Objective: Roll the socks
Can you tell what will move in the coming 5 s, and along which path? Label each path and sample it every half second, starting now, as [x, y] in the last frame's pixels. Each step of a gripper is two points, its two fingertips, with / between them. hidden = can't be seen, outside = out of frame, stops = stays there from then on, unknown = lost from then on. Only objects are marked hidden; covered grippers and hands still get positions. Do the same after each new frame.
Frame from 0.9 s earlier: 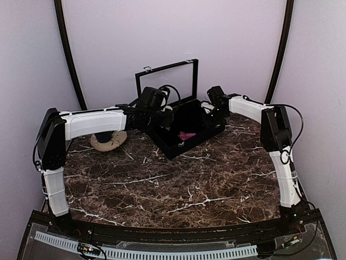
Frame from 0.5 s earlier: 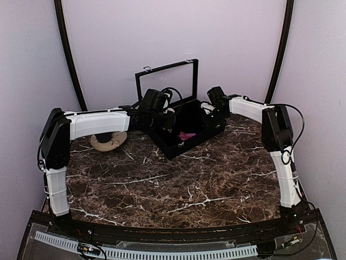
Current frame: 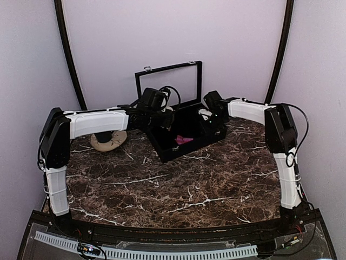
black box with glass lid: [181, 123] [179, 132] [177, 139] [177, 142] stops
beige rolled sock: [168, 118] [170, 122] [165, 135] [168, 142] [169, 146] [170, 148] [171, 150] [170, 152] stops
pink rolled sock: [183, 140] [178, 152] [174, 160] [172, 163] [172, 165] stops
robot's left gripper: [166, 115]/[169, 116] [167, 119]/[170, 119] [161, 136]/[164, 136] [166, 140]/[169, 141] [166, 144]/[168, 146] [168, 145]/[170, 147] [170, 150]/[172, 152] [170, 153]/[172, 155] [172, 155]/[174, 156] [172, 156]/[174, 157] [168, 152]/[175, 156]
robot's right gripper: [201, 137]/[207, 135] [198, 150]/[204, 148] [195, 160]/[201, 158] [194, 162]/[201, 160] [194, 164]/[203, 162] [197, 165]/[207, 163] [202, 162]/[212, 160] [201, 149]/[212, 147] [204, 144]/[216, 142] [207, 143]/[219, 140] [209, 141]/[220, 139]

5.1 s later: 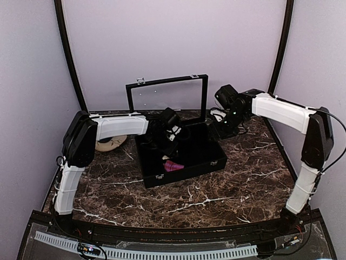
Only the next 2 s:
robot's left gripper: [167, 152]/[175, 156] [170, 129]/[178, 132] [126, 96]/[141, 99] [91, 113]/[109, 115] [87, 116]/[105, 119]
robot's right gripper: [209, 141]/[221, 138] [211, 137]/[223, 135] [220, 126]/[235, 124] [234, 117]/[253, 120] [240, 115]/[259, 119]

